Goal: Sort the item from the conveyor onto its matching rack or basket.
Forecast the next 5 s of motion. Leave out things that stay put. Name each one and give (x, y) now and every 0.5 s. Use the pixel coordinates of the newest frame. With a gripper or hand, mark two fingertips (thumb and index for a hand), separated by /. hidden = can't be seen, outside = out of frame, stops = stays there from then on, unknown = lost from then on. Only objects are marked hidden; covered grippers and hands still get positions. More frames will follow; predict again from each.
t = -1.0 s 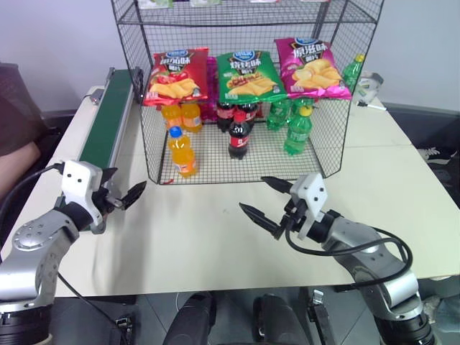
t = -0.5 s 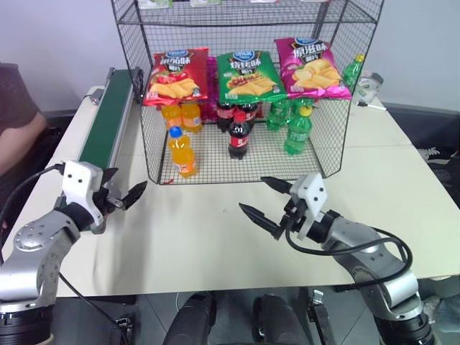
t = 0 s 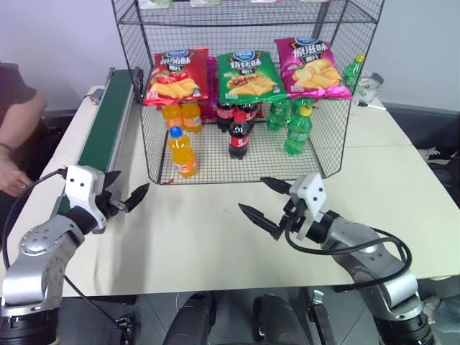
orange soda bottle with blue cap: (182, 152) (182, 152) (181, 152) (152, 131) (65, 56) (86, 62) (107, 68) (100, 82) (96, 97) (90, 115) (80, 135)
left gripper: (121, 171)/(149, 183) (119, 168)/(149, 180) (101, 166)/(134, 174) (79, 165)/(116, 165) (81, 162)/(119, 162) (80, 162)/(118, 162) (80, 162)/(117, 162) (65, 162)/(103, 161) (54, 164)/(92, 162) stops
right gripper: (238, 203)/(259, 178) (236, 204)/(258, 178) (235, 206)/(256, 179) (234, 205)/(255, 179) (232, 203)/(253, 177) (233, 204)/(253, 178) (233, 204)/(253, 178) (232, 204)/(253, 179) (229, 203)/(250, 178) (226, 201)/(247, 176) (226, 200)/(247, 175)
human hand: (32, 183)/(27, 193) (14, 92)/(4, 88) (156, 126)/(173, 123) (139, 108)/(154, 106) (35, 20)/(57, 18) (61, 33)/(81, 31) (86, 45)/(105, 45) (50, 58)/(69, 52) outside outside outside

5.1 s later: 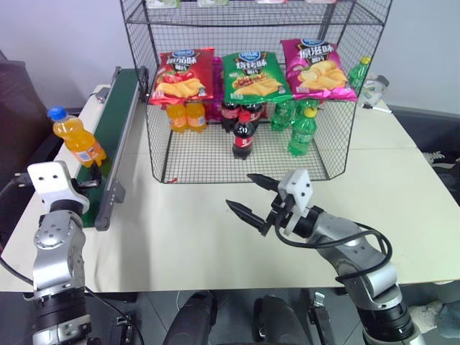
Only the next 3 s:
orange soda bottle with blue cap: (78, 139) (69, 158) (70, 163) (136, 132) (178, 150) (187, 150) (185, 152)
left gripper: (57, 164)/(95, 162) (53, 158)/(90, 156) (47, 156)/(79, 152) (117, 127)/(149, 127) (164, 142)/(188, 142) (174, 142)/(198, 141) (170, 142)/(198, 141)

